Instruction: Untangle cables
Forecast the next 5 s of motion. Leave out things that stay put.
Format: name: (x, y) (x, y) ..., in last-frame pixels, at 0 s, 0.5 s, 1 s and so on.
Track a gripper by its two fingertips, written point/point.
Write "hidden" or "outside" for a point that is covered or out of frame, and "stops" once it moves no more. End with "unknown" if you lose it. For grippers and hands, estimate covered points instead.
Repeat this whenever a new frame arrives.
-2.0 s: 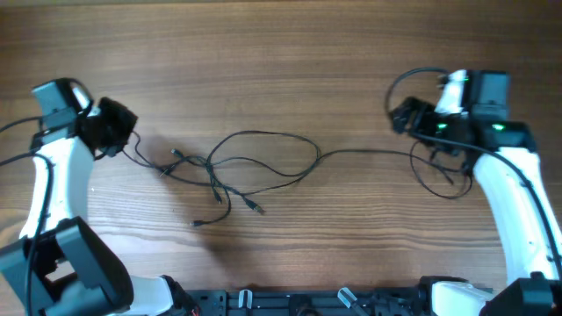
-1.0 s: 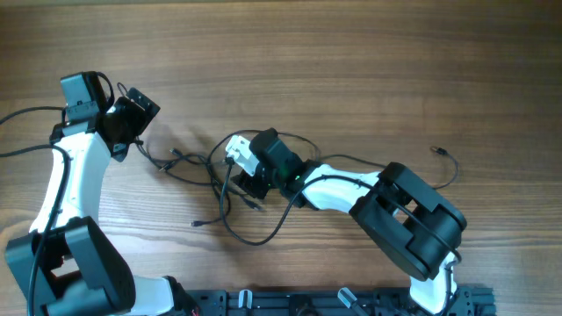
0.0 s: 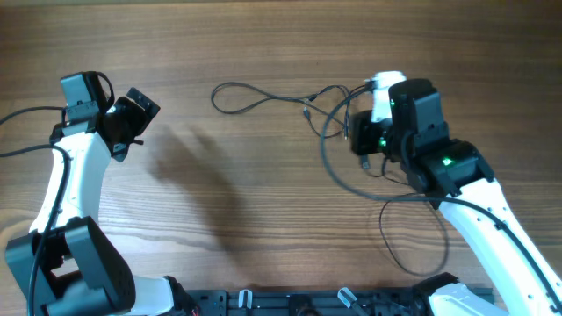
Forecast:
thin black cable: (411, 228) (411, 230) (406, 235) (408, 233) (499, 167) (558, 137) (558, 158) (558, 175) stops
black cable with silver plugs: (362, 118) (376, 116) stops
robot's right gripper: (349, 120)/(350, 120) (421, 159)/(421, 159) (380, 222)/(396, 237) (363, 217)/(369, 223) (530, 92)/(531, 93) outside outside outside (560, 73)/outside (358, 75)/(398, 86) (320, 96)/(358, 100)

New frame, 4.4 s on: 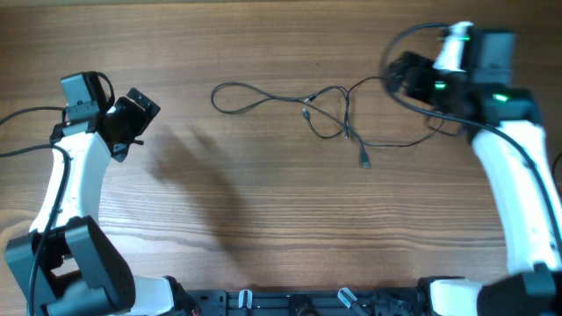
black cable with silver plugs: (378, 113) (378, 113) (378, 113) (378, 116) (378, 124) (381, 134) (385, 143) (379, 147) (377, 152) (376, 158) (373, 158)
thick black USB cable: (292, 109) (292, 109) (292, 109) (292, 109) (294, 108) (301, 109) (305, 113) (301, 117) (295, 120) (288, 123) (288, 125)
robot's left gripper: (130, 139)/(154, 106) (130, 139)/(154, 106) (130, 139)/(154, 106) (130, 139)/(154, 106) (130, 139)/(154, 106) (130, 139)/(154, 106) (129, 136)/(153, 104) (137, 134)/(160, 102) (207, 129)/(220, 92) (269, 142)/(286, 115) (309, 151)/(321, 124)
robot's right gripper: (386, 69)/(425, 84) (321, 96)/(358, 101) (342, 120)/(375, 109) (375, 142)/(403, 127) (382, 158)/(385, 157) (388, 144)/(388, 144) (382, 135)/(382, 135) (371, 133)/(371, 133) (349, 137)/(349, 137) stops

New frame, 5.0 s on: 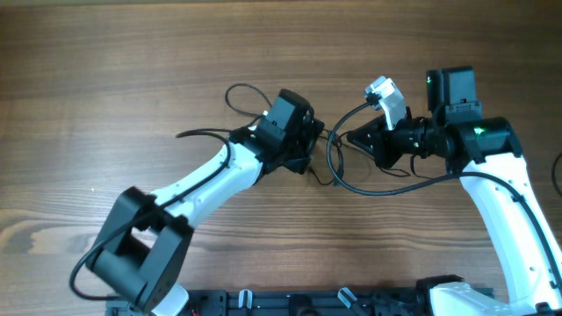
black cable with silver plugs: (373, 158) (372, 158) (371, 158) (362, 158) (342, 145) (360, 139) (376, 144) (373, 150) (369, 153) (358, 146) (348, 139)
thick black USB cable: (288, 125) (288, 125) (288, 125) (285, 123) (284, 98) (284, 102) (279, 119) (273, 127) (269, 134) (273, 135) (278, 136)
robot's left gripper: (309, 151)/(321, 124) (327, 152)/(338, 128) (326, 142)/(329, 133) (335, 143)/(335, 143) (314, 82)/(314, 82) (267, 55)/(267, 55) (225, 142)/(225, 141) (231, 154)/(264, 129) (305, 114)/(327, 95) (334, 113)/(337, 109) (326, 79)/(326, 79)
robot's right gripper: (349, 137)/(349, 137) (352, 136)/(352, 136) (352, 137)/(352, 137) (352, 138)/(352, 138) (350, 149)/(350, 149) (435, 144)/(436, 144) (465, 120)/(472, 127) (420, 117)/(456, 140) (419, 118)/(454, 142) (410, 116)/(444, 140) (387, 117)/(416, 131)

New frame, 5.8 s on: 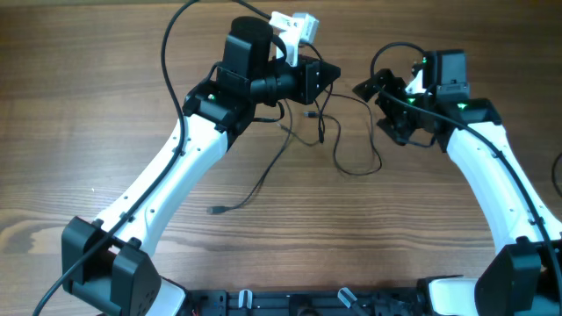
black cable with silver plugs: (341, 134) (332, 151) (327, 156) (325, 156) (325, 154) (387, 123) (450, 91) hidden (533, 80) (537, 75) (537, 75)
thick black USB cable: (279, 136) (263, 127) (237, 151) (235, 149) (233, 149) (228, 153) (224, 158) stops
robot's left gripper: (339, 71)/(339, 71) (295, 47)/(295, 47) (196, 84)/(196, 84) (190, 85)/(191, 85) (192, 107)/(193, 106) (198, 114)/(203, 112) (183, 126)/(221, 106) (183, 127)/(221, 107) (183, 127)/(221, 107) (183, 126)/(221, 106) (117, 127)/(151, 96)
robot's right gripper: (355, 89)/(377, 121) (345, 94)/(372, 122) (317, 165)/(351, 154) (311, 181)/(344, 167) (318, 179)/(354, 165) (318, 186)/(345, 178) (383, 111)/(383, 111) (555, 19)/(555, 19) (523, 78)/outside (405, 65)/(434, 81) (249, 139)/(270, 150)

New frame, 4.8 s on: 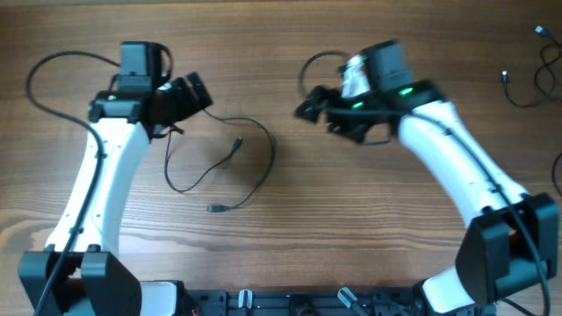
thick black USB cable: (220, 156) (220, 156) (227, 153) (243, 148) (283, 138) (292, 138) (328, 133) (363, 113) (385, 101) (385, 100) (389, 98)
robot's left gripper: (166, 115)/(203, 93) (99, 142)/(132, 108) stops
robot's right gripper: (293, 115)/(324, 129) (204, 159)/(224, 174) (205, 171)/(211, 177) (274, 138)/(274, 138) (302, 141)/(340, 148) (317, 162)/(331, 166) (404, 107)/(404, 107) (469, 37)/(470, 37) (441, 68)/(483, 75) (341, 128)/(378, 137) (337, 165)/(351, 168)

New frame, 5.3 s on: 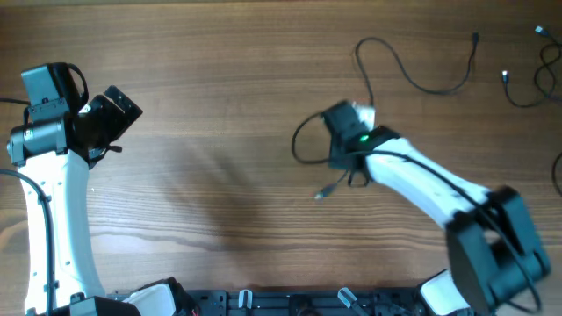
thick black USB cable: (391, 97) (427, 64) (441, 55) stops
robot's right gripper: (352, 149)/(352, 149) (492, 23)/(492, 23) (438, 66)/(476, 75) (505, 100)/(550, 135) (490, 170)/(536, 200) (480, 173)/(528, 200) (521, 175)/outside (490, 205)/(553, 228) (473, 145)/(530, 160) (436, 148)/(485, 152) (429, 155)/(471, 163)

